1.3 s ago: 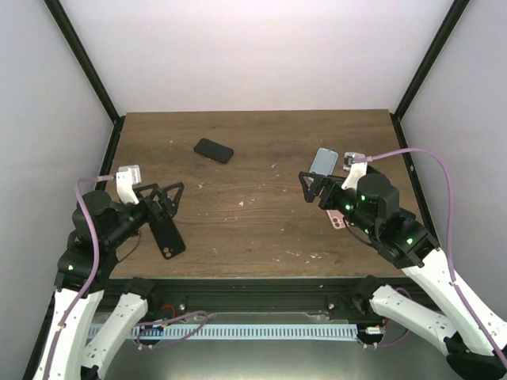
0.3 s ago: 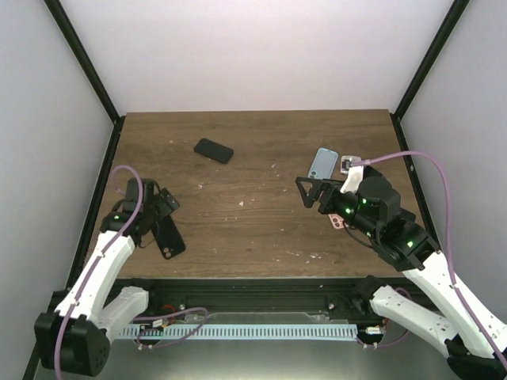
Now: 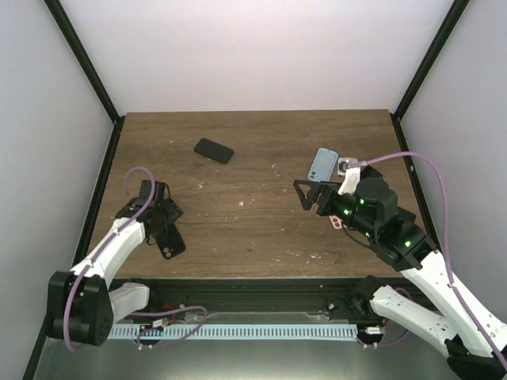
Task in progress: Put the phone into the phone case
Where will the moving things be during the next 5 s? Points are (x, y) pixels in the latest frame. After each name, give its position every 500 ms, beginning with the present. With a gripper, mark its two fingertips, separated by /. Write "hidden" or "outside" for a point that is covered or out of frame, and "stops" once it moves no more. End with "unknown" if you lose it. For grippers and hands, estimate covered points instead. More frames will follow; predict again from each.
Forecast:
black phone: (213, 150) (213, 150) (213, 150) (213, 150) (213, 150) (213, 150) (213, 150) (211, 151) (205, 153) (199, 155) (197, 155)
black phone case: (167, 237) (174, 236) (181, 236) (190, 235) (193, 233) stops
robot's left gripper: (162, 223)/(177, 210) (169, 223)/(177, 215) (177, 219)/(177, 219) (195, 218)/(195, 218) (191, 210)/(209, 197) (172, 203)/(195, 189) (159, 209)/(183, 196) (157, 213)/(181, 201) (154, 213)/(178, 201) (153, 200)/(179, 188) (163, 170)/(188, 159)
robot's right gripper: (296, 181)/(320, 183) (297, 182)/(321, 184) (294, 181)/(319, 185) (281, 180)/(309, 182) (255, 170)/(282, 166) (229, 145)/(251, 137) (220, 156)/(240, 147) (215, 159)/(234, 149) (206, 166)/(222, 157) (198, 184)/(210, 174) (222, 172)/(245, 159)

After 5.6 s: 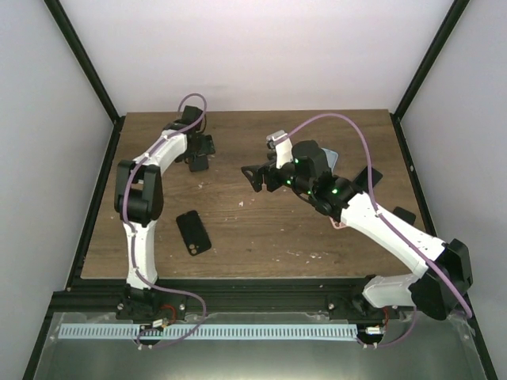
black phone: (197, 155) (197, 155) (197, 155) (197, 155) (190, 171) (185, 206) (190, 227) (192, 231) stops
robot's left gripper: (181, 155)/(206, 148) (185, 151)/(208, 146) (183, 156)/(204, 151) (186, 157)/(203, 152) (178, 171)/(197, 166) (173, 208)/(192, 201) (178, 234)/(197, 224) (182, 237)/(201, 227) (182, 232)/(204, 221) (174, 226)/(189, 215) (180, 235)/(192, 226)
robot's right gripper: (243, 169)/(268, 156) (242, 170)/(267, 157) (243, 169)/(268, 156) (244, 168)/(270, 156) (252, 177)/(277, 165) (257, 186)/(281, 175) (257, 189)/(281, 178) (257, 189)/(281, 179) (256, 190)/(279, 180) (248, 197)/(265, 190) (230, 220)/(239, 218)

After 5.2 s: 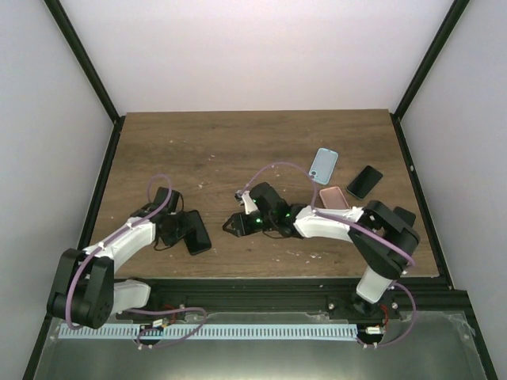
black phone: (195, 232) (204, 229) stops
black phone case: (195, 232) (204, 229) stops
robot's left gripper: (182, 234)/(194, 226) (196, 226)/(207, 219) (191, 227)/(204, 219) (193, 230)/(205, 222) (193, 231)/(205, 223) (193, 232)/(202, 226) (191, 224)/(198, 220) stops
robot's right gripper: (224, 228)/(232, 226) (217, 236)/(230, 231) (206, 248)/(223, 237) (203, 250)/(221, 235) (208, 248)/(220, 236) (215, 246)/(224, 238) (216, 224)/(226, 222) (216, 225)/(222, 225) (211, 225)/(220, 225) (210, 222)/(219, 223) (211, 219)/(220, 222)

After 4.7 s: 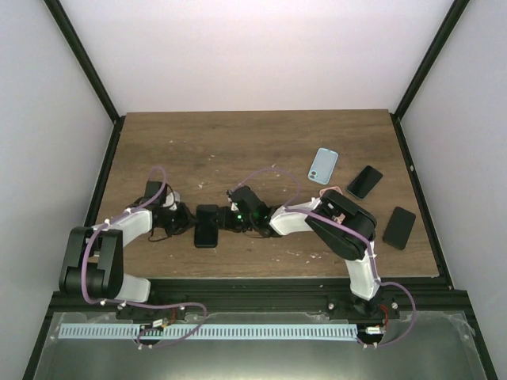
black phone: (207, 226) (207, 226) (206, 226) (206, 226) (209, 225) (224, 221) (228, 221) (223, 220) (221, 220) (227, 222) (227, 206)
black phone case: (207, 226) (207, 226) (206, 226) (206, 226) (209, 225) (224, 221) (228, 221) (223, 220) (221, 220) (227, 222) (227, 206)
robot's left gripper: (195, 223)/(198, 220) (194, 223)/(197, 220) (194, 223)/(197, 220) (195, 223)/(197, 220) (192, 225)/(195, 221) (217, 223)/(219, 221) (215, 223)/(219, 220) (215, 221)/(215, 221) (210, 226)/(211, 226) (205, 226)/(212, 220) (205, 193)/(212, 190)
robot's right gripper: (209, 221)/(218, 223) (210, 219)/(221, 222) (205, 217)/(217, 221) (204, 215)/(215, 219) (204, 214)/(214, 217) (233, 217)/(243, 218) (233, 217)/(244, 217) (225, 215)/(235, 217) (221, 218)/(229, 221) (230, 223)/(232, 224) (235, 205)/(235, 205)

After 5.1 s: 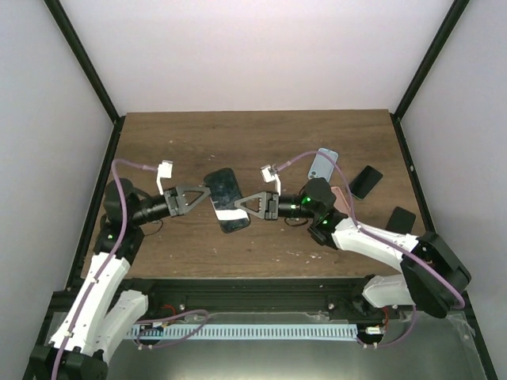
black phone: (227, 200) (227, 205) (227, 207) (227, 197) (227, 191) (227, 188) (227, 190) (227, 200) (228, 209) (232, 213) (232, 214)
black phone case: (227, 200) (227, 205) (227, 207) (227, 197) (227, 191) (227, 188) (227, 190) (227, 200) (228, 209) (232, 213) (232, 214)
robot's left gripper: (207, 192)/(210, 191) (211, 192)/(210, 192) (212, 193)/(212, 193) (213, 200)/(213, 199) (218, 202)/(218, 202) (217, 204)/(218, 203) (221, 213)/(221, 211) (221, 211)/(222, 210) (218, 200)/(219, 200) stops
robot's right gripper: (236, 202)/(236, 202) (236, 208)/(235, 208) (234, 209)/(234, 209) (236, 197)/(236, 197) (234, 195)/(234, 195) (233, 195)/(233, 196) (233, 186)/(233, 187) (234, 187)/(234, 187) (235, 209)/(235, 209) (238, 216)/(238, 215) (238, 219)/(239, 217)

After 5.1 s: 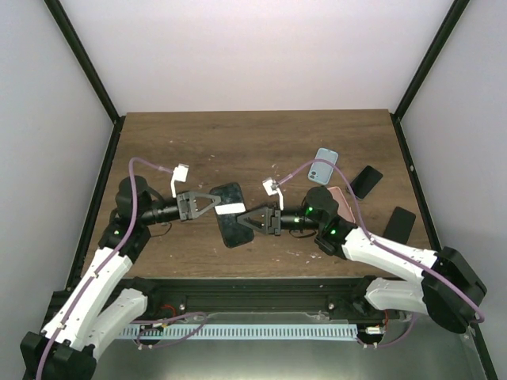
black phone: (232, 215) (231, 215) (231, 205) (236, 197) (247, 182) (244, 175) (236, 178) (237, 178) (239, 180) (244, 182) (241, 195)
black phone case: (232, 215) (231, 215) (231, 205) (236, 197) (247, 182) (244, 175) (236, 178) (237, 178) (239, 180) (244, 182) (241, 195)
robot's left gripper: (220, 199)/(220, 199) (220, 199)/(221, 198) (221, 202)/(222, 201) (214, 199)/(223, 197) (197, 197)/(216, 198) (216, 211)/(223, 204) (227, 202)/(230, 193) (229, 195)/(230, 194) (224, 203)/(231, 195) (205, 195)/(223, 189) (199, 197)/(219, 196)
robot's right gripper: (238, 220)/(239, 217) (239, 217)/(239, 216) (239, 208)/(240, 207) (242, 199)/(243, 198) (252, 185)/(254, 186) (250, 174)/(251, 175) (242, 180)/(242, 181) (242, 181)/(243, 182) (244, 183)/(245, 184) (246, 184)/(248, 184) (245, 195)/(246, 195)

